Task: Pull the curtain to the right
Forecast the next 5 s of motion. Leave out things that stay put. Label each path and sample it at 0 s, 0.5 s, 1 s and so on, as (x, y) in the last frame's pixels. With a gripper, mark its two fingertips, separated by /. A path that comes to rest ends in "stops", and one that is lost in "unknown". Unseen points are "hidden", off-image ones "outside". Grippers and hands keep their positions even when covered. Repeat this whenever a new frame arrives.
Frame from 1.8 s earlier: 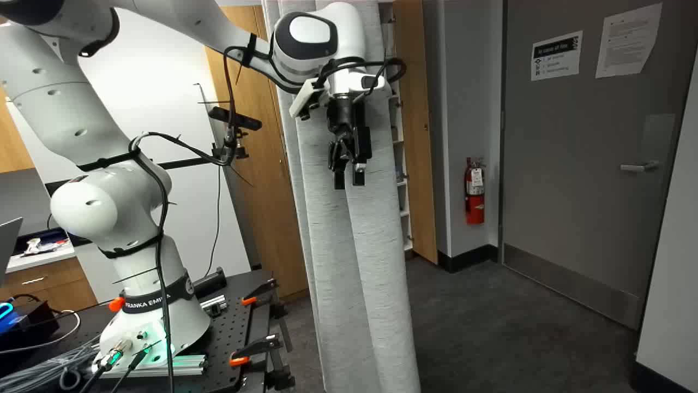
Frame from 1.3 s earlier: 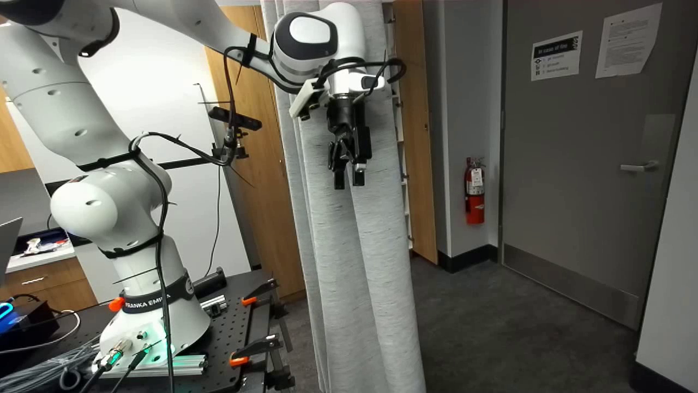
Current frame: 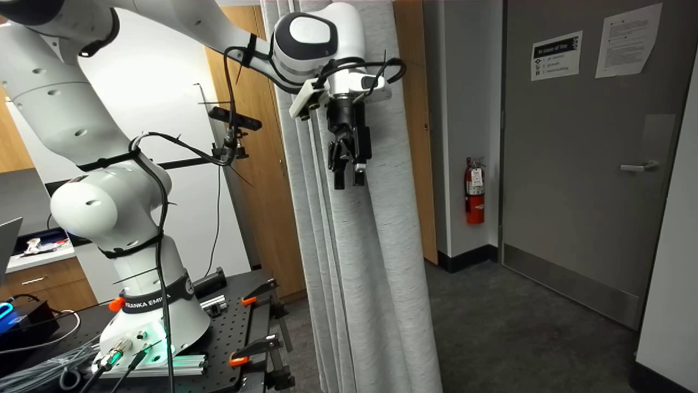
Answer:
gripper: (359, 185)/(341, 189) (359, 185)/(341, 189) (359, 185)/(341, 189) (359, 185)/(341, 189) (359, 185)/(341, 189) (359, 185)/(341, 189) (359, 185)/(341, 189) (359, 185)/(341, 189) (368, 180)/(349, 185) (378, 169)/(358, 174) (374, 152)/(350, 161)

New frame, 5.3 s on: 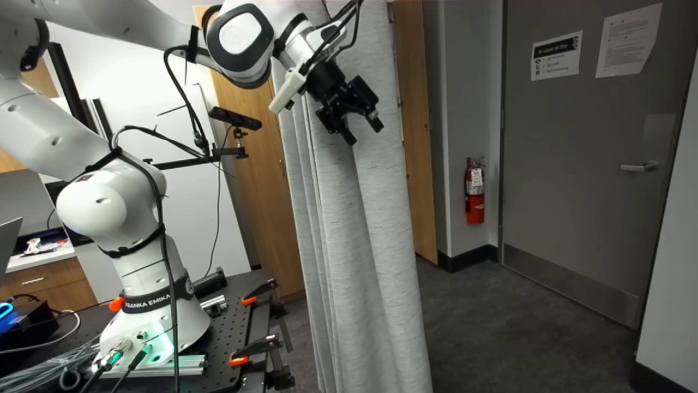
light grey curtain: (351, 192) (351, 192) (351, 192) (352, 193) (352, 193) (351, 193) (350, 192) (354, 193) (358, 193) (363, 192) (368, 192)
gripper: (379, 130)/(355, 144) (380, 126)/(356, 140) (382, 122)/(357, 137) (387, 98)/(361, 114) (388, 85)/(360, 99) (376, 103)/(347, 114) (370, 103)/(340, 113) (380, 72)/(351, 87) (393, 37)/(367, 60) (405, 13)/(383, 39) (416, 2)/(404, 19)

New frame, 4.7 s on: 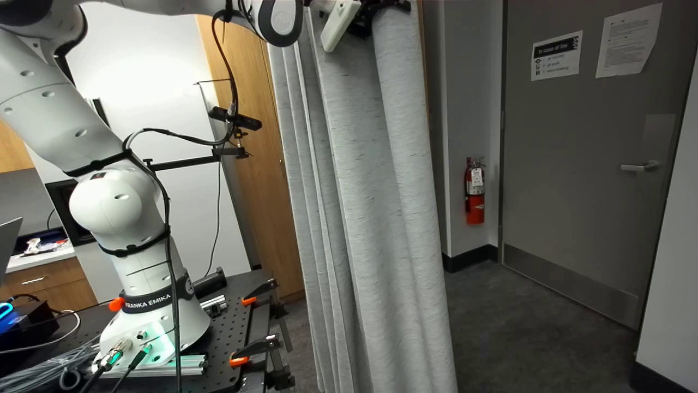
light grey curtain: (364, 192) (369, 192) (389, 192) (431, 192) (462, 192) (476, 192) (491, 192) (479, 190) (459, 188) (437, 189) (411, 190)
gripper: (408, 7)/(388, 33) outside/(414, 12) outside outside outside outside outside outside outside (626, 86)/(570, 72) (511, 127)/(470, 113)

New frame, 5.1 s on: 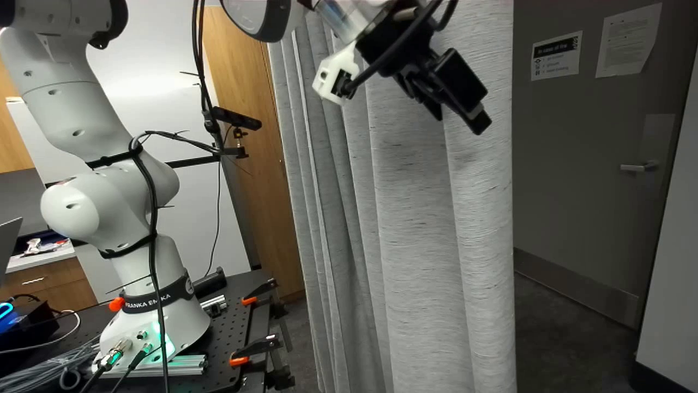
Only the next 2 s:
light grey curtain: (404, 190) (388, 189) (392, 189) stops
gripper: (482, 130)/(445, 118) (406, 127)/(379, 125) (382, 123)/(360, 126) stops

